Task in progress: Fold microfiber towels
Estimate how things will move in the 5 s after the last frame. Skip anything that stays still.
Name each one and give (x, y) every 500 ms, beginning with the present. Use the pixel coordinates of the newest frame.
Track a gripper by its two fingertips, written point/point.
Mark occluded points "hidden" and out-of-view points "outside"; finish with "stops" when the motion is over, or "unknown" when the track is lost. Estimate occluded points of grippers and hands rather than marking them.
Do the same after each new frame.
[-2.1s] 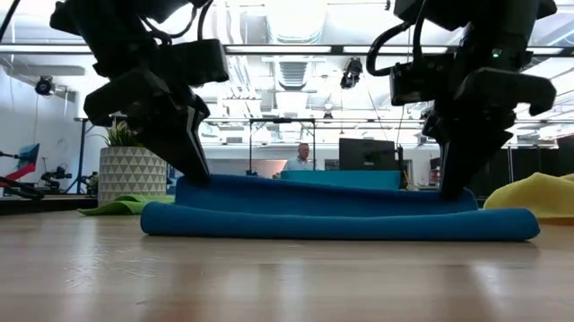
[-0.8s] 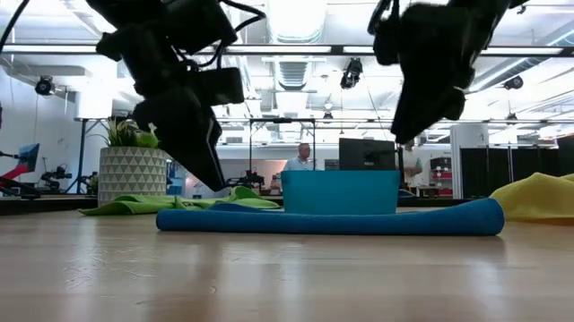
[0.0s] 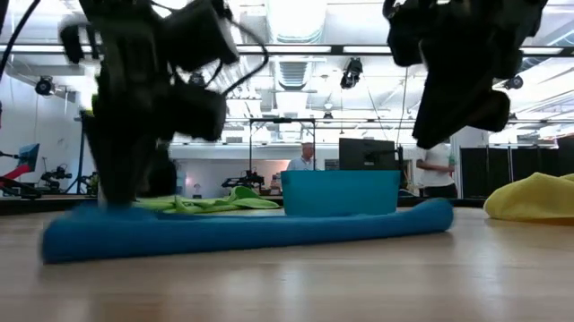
blue microfiber towel: (244, 230) (260, 224) (260, 224) (260, 224) (256, 223) (253, 222) (222, 213) (194, 205) (189, 205) (209, 209) (284, 217)
robot's left gripper: (125, 200)/(125, 200) (257, 137)/(257, 137) (196, 175)/(196, 175) (227, 199)/(223, 188) (214, 217)/(209, 204) (185, 204)/(185, 203) (63, 177)/(63, 177) outside outside outside outside
robot's right gripper: (419, 140)/(421, 146) (433, 51)/(435, 61) (407, 67)/(409, 75) (383, 119)/(386, 124) (354, 196)/(358, 198) (355, 220)/(359, 222) (360, 223)/(365, 224) (363, 226)/(367, 226) (365, 227)/(369, 228) (367, 229)/(371, 230) (369, 228)/(374, 230)

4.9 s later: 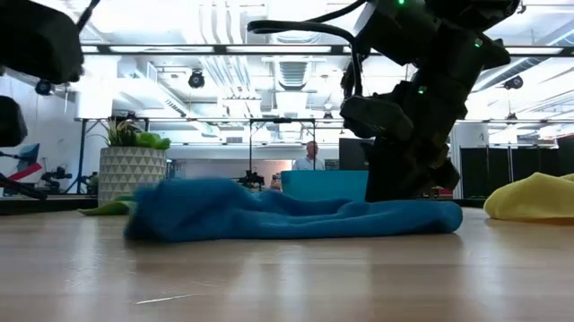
blue microfiber towel: (285, 216) (279, 217) (268, 216) (241, 207) (220, 204) (209, 209) (217, 212) (224, 210) (217, 210) (223, 219) (225, 218)
robot's left gripper: outside (76, 167)/(52, 139) (170, 214)/(167, 197) (174, 231)/(173, 230) (174, 144)/(174, 144) (164, 181)/(164, 181) (129, 190)/(129, 190) (136, 165)/(136, 165) (144, 143)/(139, 139) (132, 161)/(123, 151) (132, 170)/(123, 162)
robot's right gripper: (369, 228)/(373, 229) (333, 163)/(337, 165) (321, 92)/(324, 96) (336, 92)/(338, 95) (320, 85)/(321, 89) (322, 187)/(324, 190) (350, 240)/(351, 241) (385, 228)/(386, 228) (326, 146)/(327, 149) (328, 183)/(333, 186) (337, 209)/(337, 209)

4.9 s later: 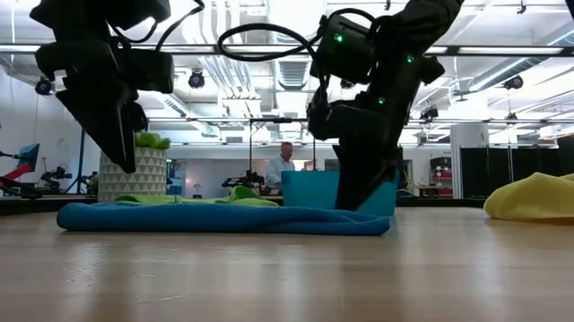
blue microfiber towel: (223, 219) (240, 200) (257, 170) (260, 158) (259, 152) (255, 133) (263, 126) (279, 127) (301, 139) (331, 165) (335, 187)
robot's left gripper: (132, 169)/(124, 161) (158, 157)/(151, 145) (253, 68)/(246, 44) (234, 130)/(224, 114) (166, 171)/(160, 166) (161, 102)/(161, 102) (184, 9)/(184, 8) (204, 9)/(204, 9) (147, 130)/(147, 130) (131, 114)/(131, 114) (157, 141)/(157, 141)
robot's right gripper: (338, 214)/(340, 215) (316, 134)/(316, 134) (303, 32)/(303, 32) (296, 13)/(296, 13) (299, 17)/(299, 17) outside outside outside (477, 129)/(477, 129) (570, 125)/(570, 125) (496, 149)/(496, 149)

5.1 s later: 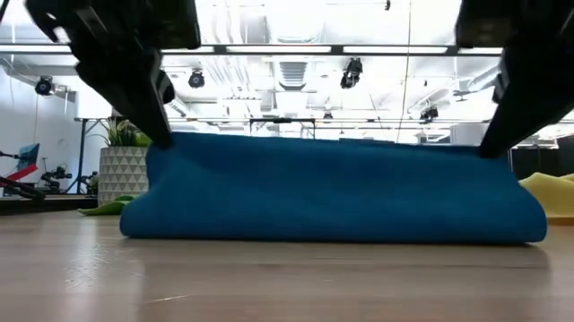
blue microfiber towel: (331, 192) (322, 199) (313, 206) (313, 207) (315, 212) (316, 219) (305, 222) (283, 226) (281, 226) (279, 226) (260, 225)
teal plastic bin: hidden hidden (340, 193) (340, 193) (340, 193) (340, 193) (340, 193) (340, 193) (340, 193) (339, 193) (322, 193)
robot's left gripper: (172, 144)/(172, 144) (199, 152)/(199, 152) (197, 168)/(197, 168) (202, 172)/(202, 172) (212, 171)/(212, 171) (204, 179)/(203, 177) (171, 231)/(171, 231) (155, 165)/(155, 165) (284, 159)/(284, 159) (387, 201)/(387, 201) (334, 219)/(334, 219)
robot's right gripper: (480, 158)/(480, 158) (435, 176)/(435, 176) (414, 181)/(414, 181) (415, 187)/(415, 187) (417, 194)/(418, 194) (384, 129)/(389, 136) (375, 59)/(378, 72) (391, 55)/(391, 68) (397, 13)/(396, 30) outside outside

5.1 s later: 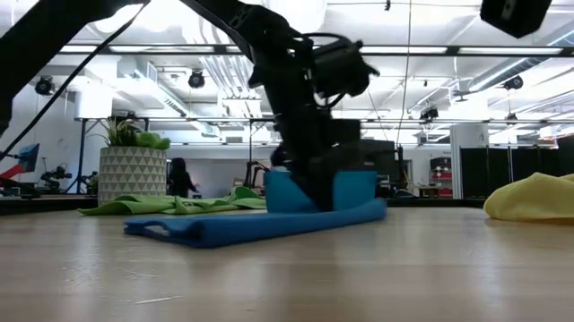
blue microfiber towel: (257, 224) (255, 224) (258, 225) (269, 227) (280, 230) (280, 230) (280, 230) (280, 231) (279, 232) (276, 228) (274, 220)
robot's left gripper: (323, 213)/(323, 213) (279, 105)/(279, 105) (134, 118)/(134, 118) (131, 117)/(131, 117) (183, 125)/(183, 125) (192, 105)/(192, 105) (189, 104)/(189, 104) (188, 105)/(188, 105) (134, 151)/(134, 151) (169, 146)/(123, 140) (182, 164)/(131, 165)
robot's right gripper: outside (366, 10)/(367, 31) (215, 191)/(215, 191) (303, 234)/(303, 234) (405, 35)/(402, 40) (470, 163)/(402, 151) (400, 217)/(345, 193) (374, 277)/(327, 252) (354, 270)/(347, 266) (347, 247)/(344, 246) (298, 184)/(297, 184)

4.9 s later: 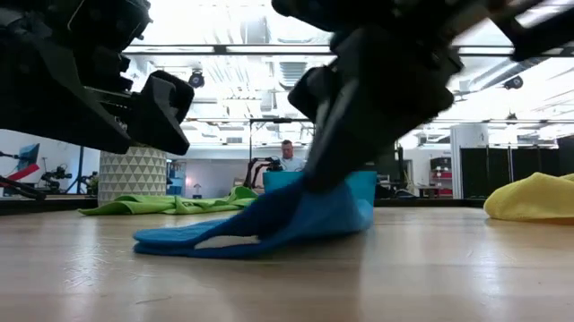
blue microfiber towel: (274, 221) (276, 215) (278, 210) (267, 197) (240, 169) (251, 179) (252, 186) (242, 189) (239, 192) (238, 197) (230, 175)
robot's left gripper: (184, 150)/(134, 147) (190, 234)/(130, 249) (163, 263)/(135, 279) (144, 227)/(144, 227) (106, 118)/(106, 118) (143, 114)/(131, 109) (223, 90)/(200, 56) (277, 109)/(269, 68) (222, 199)/(220, 181) (178, 213)/(171, 201) (162, 133)/(161, 133)
robot's right gripper: (311, 191)/(309, 191) (283, 173)/(283, 174) (293, 155)/(292, 156) (299, 145)/(299, 146) (303, 91)/(303, 91) (326, 101)/(326, 101) (318, 99)/(318, 99) (292, 108)/(292, 108) (289, 109)/(289, 109) (305, 126)/(305, 126) (308, 111)/(308, 111)

